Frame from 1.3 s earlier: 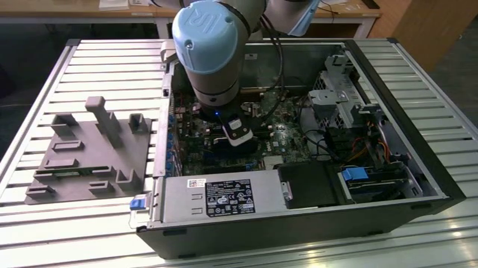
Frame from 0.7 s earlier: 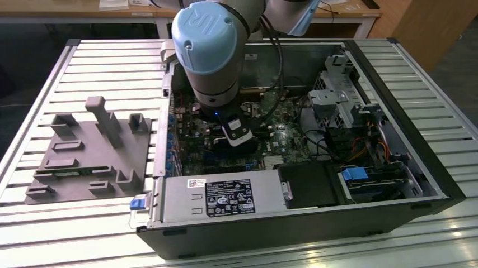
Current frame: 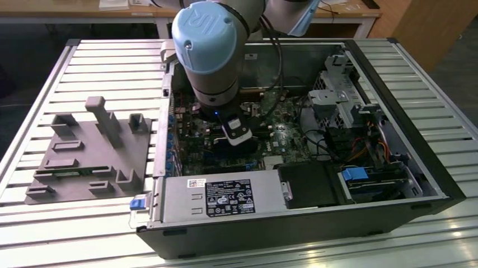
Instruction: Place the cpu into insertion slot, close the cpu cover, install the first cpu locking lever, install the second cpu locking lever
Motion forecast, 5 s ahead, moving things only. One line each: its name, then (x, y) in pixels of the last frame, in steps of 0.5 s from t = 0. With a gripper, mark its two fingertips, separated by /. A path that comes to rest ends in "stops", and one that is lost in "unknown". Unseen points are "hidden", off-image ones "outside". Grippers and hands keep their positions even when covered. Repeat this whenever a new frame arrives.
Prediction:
gripper: (226, 128)/(226, 128) (226, 127)/(226, 127) (226, 126)/(226, 126) (226, 125)/(226, 125) (226, 122)/(226, 122) (226, 123)/(226, 123) (230, 124)/(229, 124) (235, 124)/(235, 124) (241, 124)/(241, 124) (245, 124)/(244, 124) (245, 123)/(245, 123)

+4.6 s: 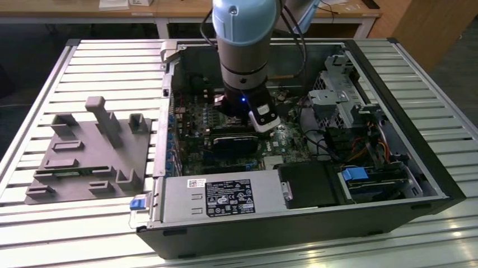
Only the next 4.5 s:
gripper: (245, 124)/(244, 124) (245, 123)/(245, 123) (244, 120)/(244, 120) (244, 117)/(244, 117) (244, 114)/(243, 114) (243, 113)/(243, 113) (244, 110)/(243, 110) (244, 107)/(244, 107) stops

